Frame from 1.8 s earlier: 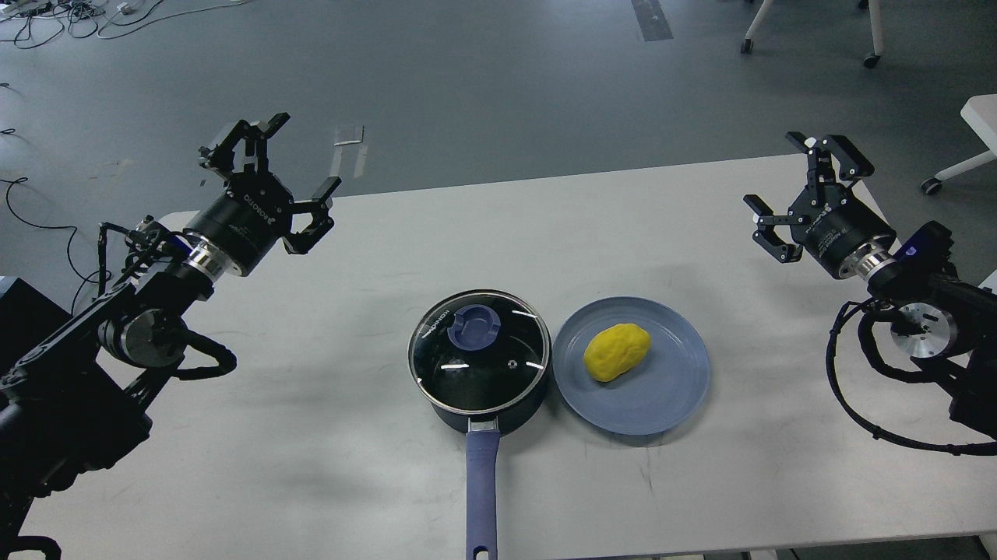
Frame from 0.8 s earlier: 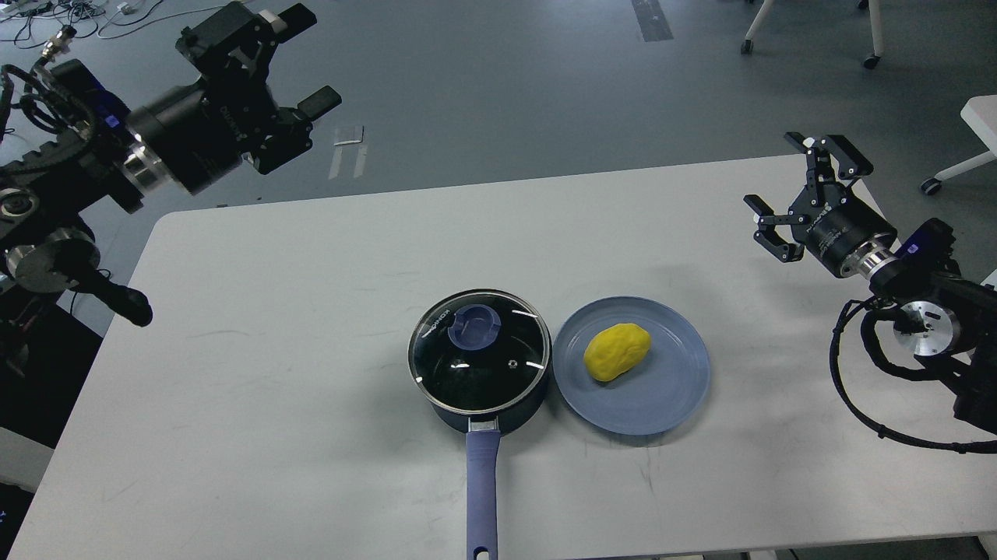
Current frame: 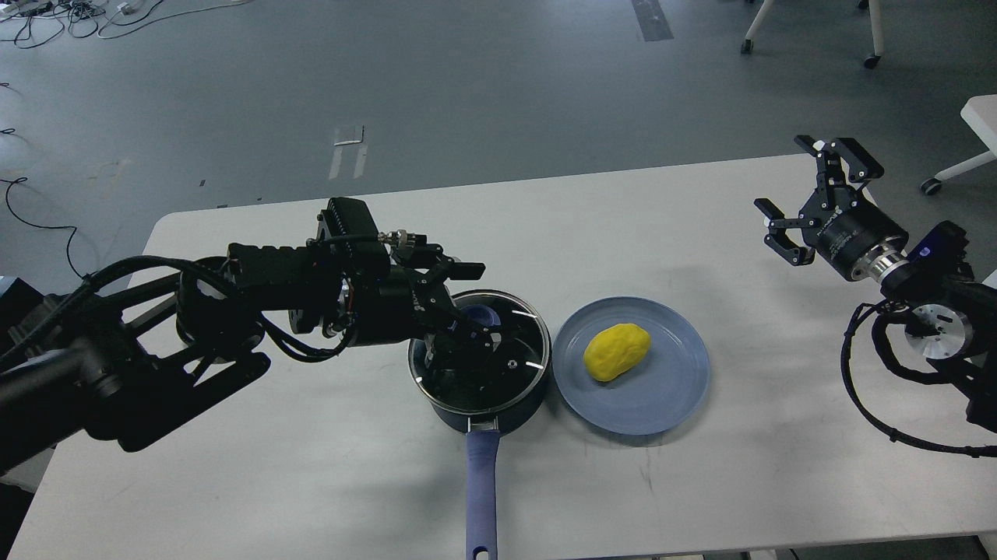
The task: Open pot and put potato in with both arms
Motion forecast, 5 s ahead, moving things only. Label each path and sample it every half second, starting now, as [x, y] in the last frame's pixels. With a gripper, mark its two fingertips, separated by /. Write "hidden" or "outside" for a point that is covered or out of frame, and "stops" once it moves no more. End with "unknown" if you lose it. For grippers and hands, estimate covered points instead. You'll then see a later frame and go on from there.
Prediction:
glass lid with blue knob: [480, 350] [480, 350] [480, 350] [484, 345] [399, 318] [288, 341] [254, 379] [257, 395] stops
robot's left gripper: [520, 340]/[489, 283] [500, 349]/[469, 297] [501, 353]/[474, 308] [510, 338]/[494, 311] [398, 291]/[380, 264] [286, 334]/[261, 314] [268, 374]/[232, 354] [274, 348]/[228, 329] [218, 126]/[228, 182] [214, 116]/[231, 176] [214, 108]/[233, 168]
robot's right gripper: [795, 139]/[756, 197] [793, 140]/[754, 198] [794, 139]/[755, 197] [792, 138]/[753, 196] [791, 133]/[752, 191] [792, 133]/[753, 191] [793, 133]/[753, 192] [790, 125]/[752, 185] [652, 84]/[677, 129] [588, 305]/[619, 258] [623, 370]/[630, 308]

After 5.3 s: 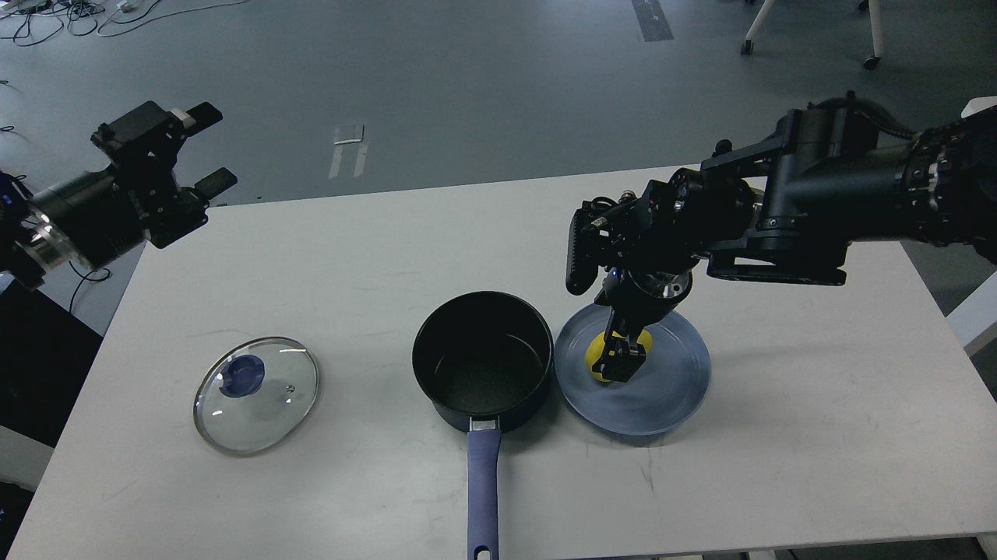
yellow potato: [617, 352] [618, 347] [619, 341] [619, 310] [532, 289] [501, 296] [481, 306] [474, 331] [468, 370] [504, 387] [495, 384]
robot's left gripper: [215, 108]/[234, 168] [212, 106]/[232, 166] [211, 105]/[230, 165] [204, 94]/[225, 156] [200, 89]/[222, 152] [203, 89]/[226, 152] [202, 89]/[225, 152] [203, 90]/[226, 152] [203, 92]/[226, 155] [200, 77]/[239, 143] [226, 114]/[275, 175]
robot's right gripper: [604, 375]/[607, 313] [611, 387]/[613, 326] [617, 378]/[617, 354] [644, 328]/[645, 305] [530, 325]/[533, 302] [513, 323]/[520, 301] [485, 339]/[498, 315] [477, 358]/[505, 312] [428, 303]/[466, 264] [550, 35]/[574, 87] [726, 68]/[686, 137]

